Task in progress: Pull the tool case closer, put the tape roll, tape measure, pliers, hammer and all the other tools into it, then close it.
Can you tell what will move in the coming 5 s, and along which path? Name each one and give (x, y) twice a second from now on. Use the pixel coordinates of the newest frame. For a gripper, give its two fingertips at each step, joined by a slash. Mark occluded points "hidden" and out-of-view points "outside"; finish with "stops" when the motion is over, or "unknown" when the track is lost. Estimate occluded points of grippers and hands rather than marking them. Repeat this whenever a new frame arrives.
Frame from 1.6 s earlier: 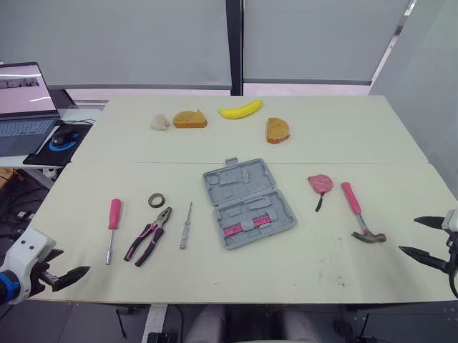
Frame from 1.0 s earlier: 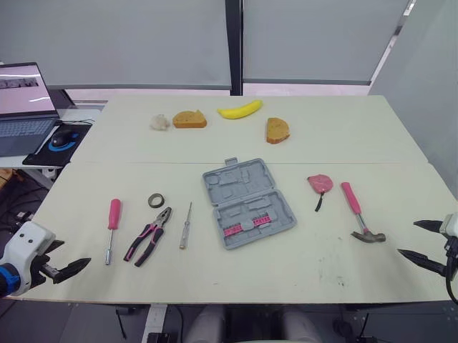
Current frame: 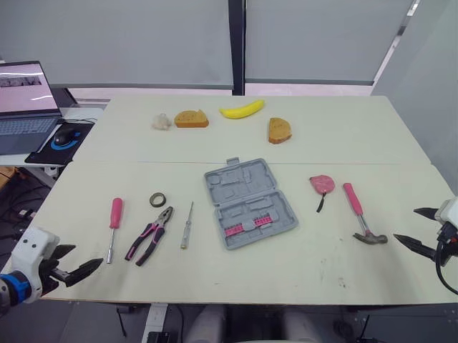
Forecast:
grey tool case: (248, 204) (248, 204) (248, 204) (248, 204) (245, 204) (250, 215) (257, 233) (259, 250) (257, 259) (255, 266) (254, 267)
left gripper: (76, 246)/(104, 259) (135, 228)/(150, 235) (193, 209)/(196, 212) (201, 206)/(204, 209) (210, 205)/(213, 207) (214, 214)/(216, 215) (219, 228)/(222, 229) (220, 242)/(222, 245) (218, 250)/(220, 252) (217, 254)/(219, 257) (216, 257)/(218, 259)
right gripper: (413, 211)/(393, 234) (352, 197)/(342, 210) (291, 184)/(291, 186) (283, 183)/(282, 186) (271, 186)/(270, 188) (276, 202)/(276, 203) (288, 222)/(287, 223) (293, 241)/(293, 243) (292, 251)/(291, 252) (293, 258)/(292, 259) (293, 259)/(292, 261)

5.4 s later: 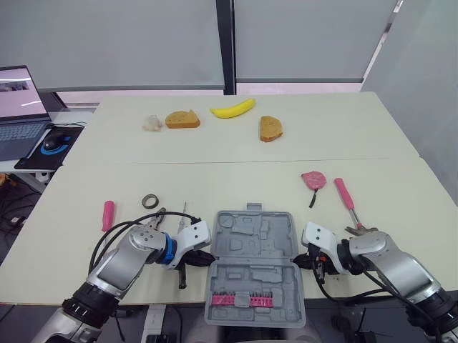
left gripper: (214, 257)/(216, 260) (200, 252)/(202, 256) (133, 217)/(139, 223) (99, 223)/(114, 230) (77, 242)/(103, 251) (73, 238)/(102, 249) (93, 218)/(114, 232) (130, 198)/(137, 213) (138, 200)/(142, 211) (146, 201)/(147, 209) (150, 199)/(150, 203)
right gripper: (293, 259)/(293, 261) (306, 256)/(305, 258) (354, 229)/(353, 232) (378, 222)/(371, 233) (394, 221)/(379, 243) (342, 207)/(332, 240) (275, 193)/(273, 232) (253, 193)/(250, 232) (252, 193)/(248, 233) stops

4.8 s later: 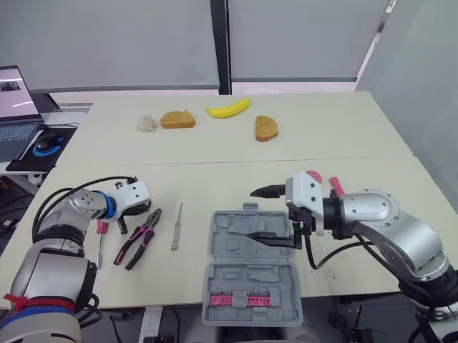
black tape roll: (145, 203) (144, 193) (166, 196) (215, 214) (223, 219) stops
left gripper: (150, 202)/(150, 207) (148, 194)/(150, 198) (169, 200)/(172, 203) (219, 217)/(221, 221) (228, 221)/(230, 225) (227, 218)/(230, 224) (220, 205)/(229, 218) (219, 203)/(225, 218) (225, 210)/(229, 220) (229, 215)/(232, 221) (224, 214)/(227, 220)
right gripper: (250, 194)/(245, 234) (253, 198)/(247, 238) (263, 206)/(255, 246) (274, 212)/(264, 249) (276, 212)/(265, 248) (277, 213)/(265, 248) (277, 214)/(266, 249) (277, 212)/(266, 247) (277, 213)/(266, 248) (277, 215)/(266, 250) (278, 217)/(267, 251)

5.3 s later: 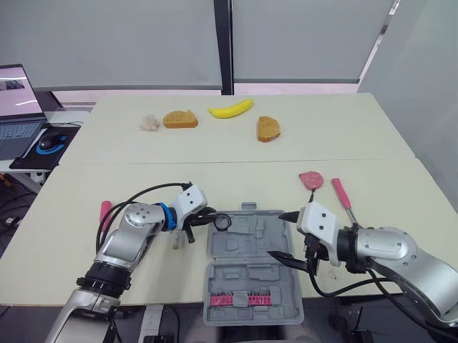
pink tape measure: (313, 181) (313, 181) (313, 181) (313, 181) (313, 181) (313, 181) (313, 181) (313, 181) (308, 180) (311, 196) (315, 222)
left gripper: (216, 210)/(219, 217) (148, 199)/(153, 202) (122, 219)/(135, 226) (95, 240)/(117, 250) (92, 247)/(119, 263) (177, 208)/(190, 239) (223, 198)/(230, 233) (230, 194)/(236, 231) (231, 193)/(238, 229) (232, 205)/(236, 245) (233, 221)/(233, 265)
right gripper: (278, 217)/(267, 252) (328, 197)/(309, 224) (350, 209)/(330, 235) (372, 222)/(352, 246) (385, 230)/(364, 253) (359, 216)/(339, 239) (326, 194)/(307, 203) (317, 191)/(307, 198) (311, 191)/(308, 193) (316, 209)/(313, 211) (319, 237)/(316, 239)

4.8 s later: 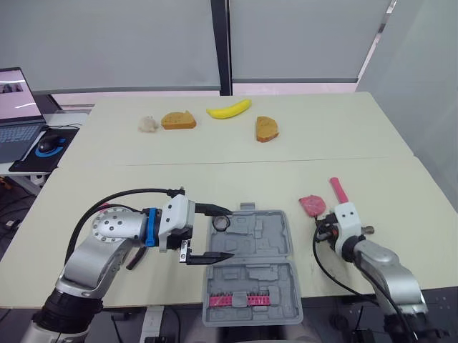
pink tape measure: (313, 206) (319, 246) (323, 270) (323, 272) (323, 272) (323, 272) (323, 272) (312, 259) (298, 243) (283, 226) (277, 225)
left gripper: (233, 213)/(235, 255) (234, 233)/(230, 279) (234, 247)/(227, 295) (233, 251)/(225, 300) (235, 253)/(228, 304) (237, 254)/(229, 305) (242, 256)/(232, 307) (238, 245)/(232, 292) (232, 230)/(231, 272) (227, 215)/(230, 253) (229, 213)/(234, 248)
right gripper: (318, 220)/(316, 222) (319, 262)/(316, 264) (325, 289)/(320, 295) (338, 293)/(327, 309) (334, 259)/(330, 292) (327, 254)/(327, 290) (321, 253)/(322, 287) (309, 242)/(311, 273) (296, 229)/(298, 256) (283, 215)/(285, 239) (276, 214)/(278, 237)

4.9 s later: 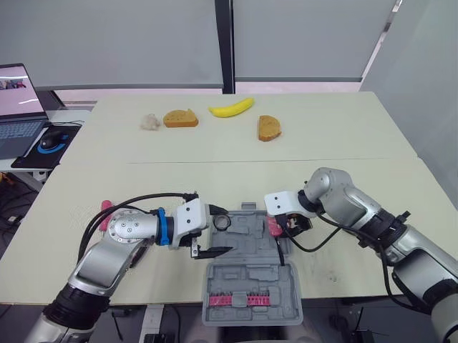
left gripper: (229, 212)/(233, 248) (229, 214)/(235, 249) (230, 215)/(236, 251) (230, 215)/(236, 251) (230, 212)/(236, 248) (230, 210)/(235, 246) (224, 208)/(230, 244) (200, 194)/(210, 226) (95, 207)/(124, 222) (61, 265)/(92, 272) (72, 257)/(103, 264)
right gripper: (277, 214)/(278, 237) (273, 214)/(275, 237) (269, 210)/(273, 234) (271, 207)/(274, 237) (271, 210)/(272, 229) (270, 214)/(270, 223) (267, 216)/(267, 224) (262, 202)/(260, 210) (332, 204)/(326, 211) (394, 238)/(368, 257) (366, 234)/(348, 262)

